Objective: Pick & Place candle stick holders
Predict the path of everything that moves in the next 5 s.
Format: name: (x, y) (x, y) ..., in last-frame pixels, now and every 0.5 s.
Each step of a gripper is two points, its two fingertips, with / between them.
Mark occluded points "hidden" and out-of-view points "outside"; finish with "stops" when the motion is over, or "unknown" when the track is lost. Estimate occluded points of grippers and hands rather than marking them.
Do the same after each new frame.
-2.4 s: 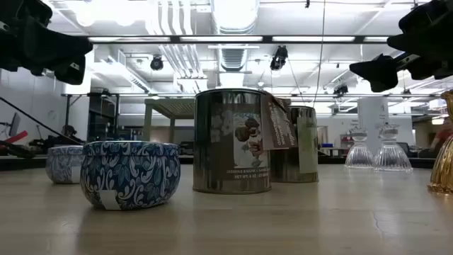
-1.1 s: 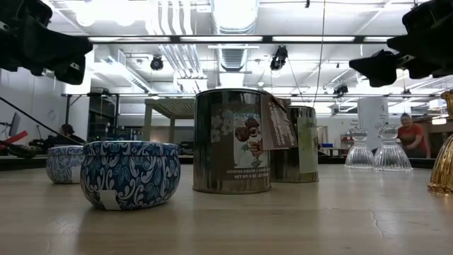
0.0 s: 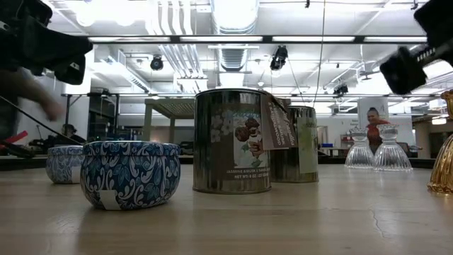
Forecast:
amber glass candlestick holder: (447, 145) (447, 145) (447, 145) (447, 145) (447, 145) (447, 145) (451, 151) hidden hidden (452, 152) (444, 125)
robot's right gripper: outside/(403, 49) outside/(449, 95) outside/(432, 131) outside/(429, 133) outside/(417, 136) outside/(411, 144) outside/(440, 151) outside outside/(450, 147) outside/(446, 126) outside

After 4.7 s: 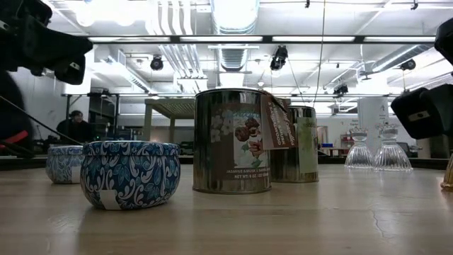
amber glass candlestick holder: (452, 152) (439, 107) (390, 83) (318, 73) (258, 71) (251, 89) hidden (253, 97) stops
robot's right gripper: outside outside/(435, 111) (333, 25)/(322, 35) (265, 7)/(265, 14) (247, 68)/(249, 72) (242, 90)/(245, 93) (242, 97)/(245, 99) (244, 92)/(249, 96) (258, 75)/(262, 82) (291, 62)/(294, 73) (334, 87)/(339, 97)

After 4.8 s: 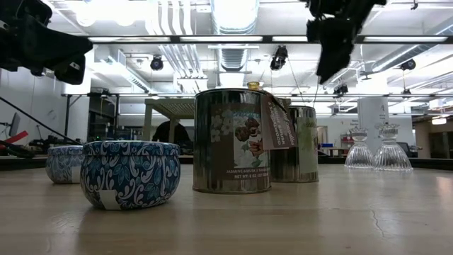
clear glass candlestick holder: (391, 149) (391, 149) (391, 149) (390, 149) (382, 148) (366, 143) (349, 137) (332, 109) (303, 56) (271, 63) (259, 83)
robot's right gripper: (316, 76)/(319, 85) (365, 105)/(373, 112) (393, 132)/(401, 135) (379, 138)/(394, 140) (373, 148)/(381, 149) (351, 141)/(356, 143) (340, 141)/(343, 143) (322, 106)/(324, 110) (296, 42)/(297, 47) (259, 57)/(262, 60) (251, 86)/(254, 88)

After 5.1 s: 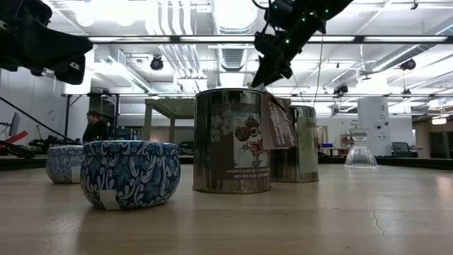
robot's right gripper: (251, 87)/(254, 89) (248, 90)/(251, 92) (248, 90)/(252, 92) (246, 88)/(251, 91) (245, 83)/(251, 87) (262, 67)/(268, 72) (310, 76)/(315, 85) (349, 128)/(363, 129) (338, 127)/(351, 130) (336, 118)/(347, 123) (349, 130)/(365, 132)

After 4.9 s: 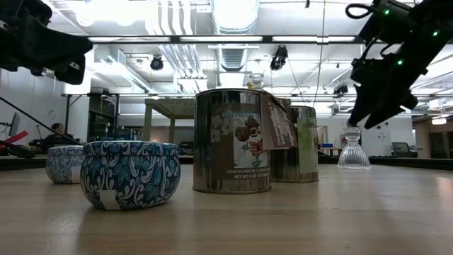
clear glass candlestick holder: (353, 149) (353, 149) (353, 149) (351, 149) (345, 148) (343, 147) (335, 136) (321, 97) (295, 66) (265, 64) (260, 81)
robot's right gripper: (350, 125)/(364, 129) (343, 140)/(360, 138) (337, 146)/(352, 142) (341, 153)/(353, 151) (335, 145)/(339, 144) (332, 145)/(337, 144) (326, 135)/(330, 135) (314, 97)/(317, 98) (288, 48)/(290, 52) (257, 59)/(260, 61) (252, 76)/(255, 78)

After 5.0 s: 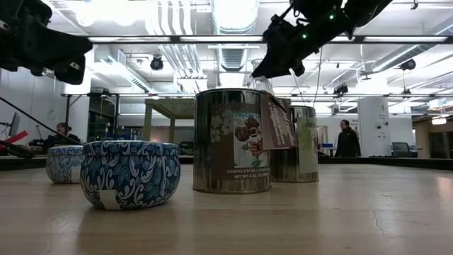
robot's right gripper: (252, 76)/(255, 78) (252, 80)/(256, 82) (251, 81)/(255, 83) (250, 82)/(255, 85) (251, 71)/(259, 75) (279, 37)/(273, 53) (316, 69)/(297, 93) (321, 117)/(298, 132) (299, 138)/(274, 148) (278, 147)/(257, 156) (273, 141)/(255, 152)

